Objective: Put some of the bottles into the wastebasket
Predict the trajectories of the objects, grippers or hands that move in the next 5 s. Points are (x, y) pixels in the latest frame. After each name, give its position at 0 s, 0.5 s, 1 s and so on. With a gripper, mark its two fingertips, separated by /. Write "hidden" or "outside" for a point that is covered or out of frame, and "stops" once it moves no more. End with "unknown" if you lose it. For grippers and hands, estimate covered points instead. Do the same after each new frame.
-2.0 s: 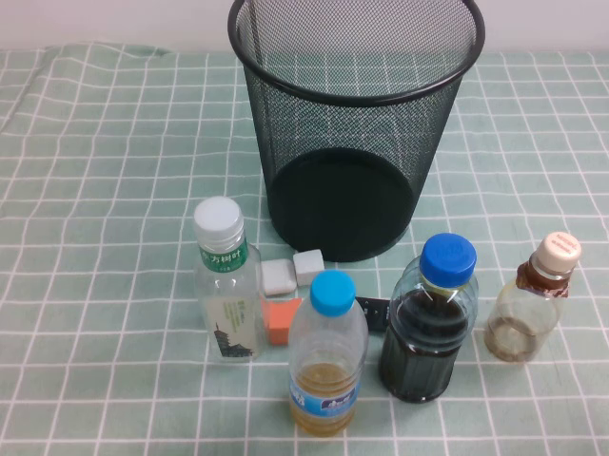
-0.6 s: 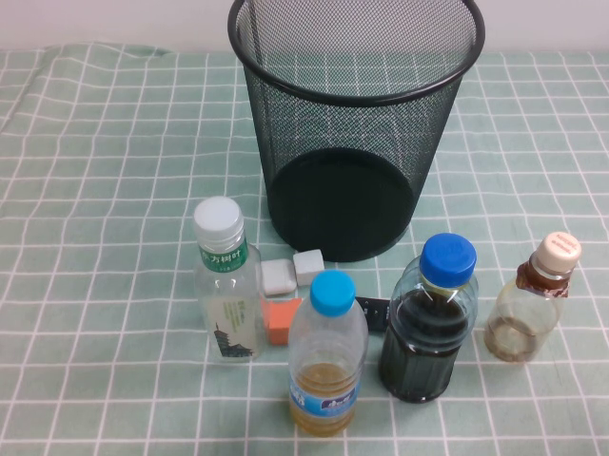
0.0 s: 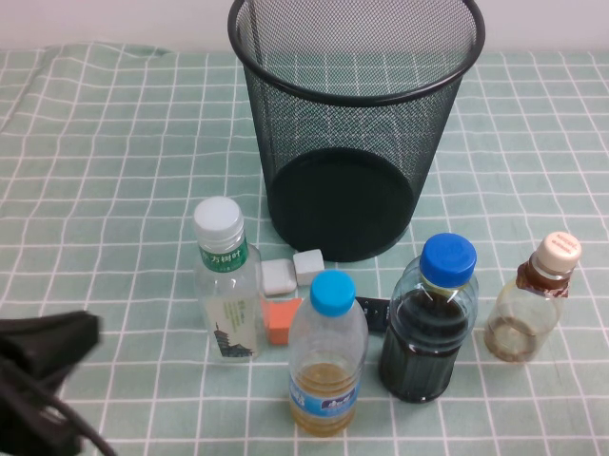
clear bottle with white cap and green label: (229, 283) (229, 283) (229, 283) (229, 283) (228, 283) (204, 272) (133, 194) (198, 12) (322, 31) (326, 102) (344, 135)
left gripper: (88, 314)/(99, 323) (165, 248)/(176, 256) (162, 210)/(222, 238) (173, 190)/(253, 223) (190, 198)/(264, 221) (174, 194)/(231, 201) (124, 136)/(175, 150) outside outside (349, 12)/(385, 13) (340, 7)/(381, 3)

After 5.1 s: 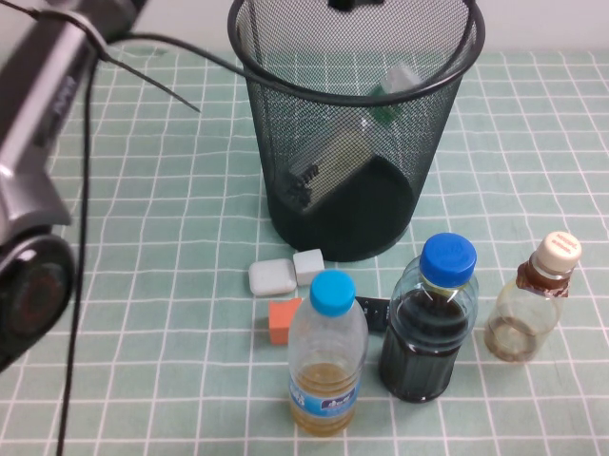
clear bottle with white cap and green label: (347, 142) (346, 163) stops
left gripper: (339, 6)/(381, 1) outside outside outside (2, 343)/(9, 352) outside outside outside outside outside outside

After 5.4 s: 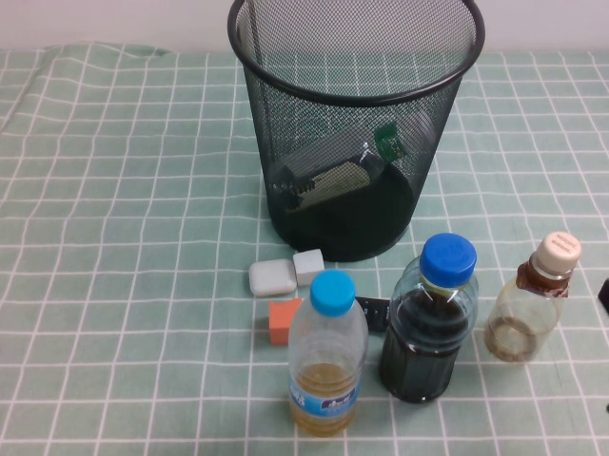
clear bottle with cream cap and brown neck label: (530, 301) (530, 301) (530, 301) (570, 263) (589, 123) (458, 15) (356, 37) (326, 62) (314, 72) stops
right gripper: (602, 287)/(607, 276) (551, 286)/(607, 269) (500, 253)/(568, 231) (551, 186)/(594, 171) outside outside outside outside outside outside outside

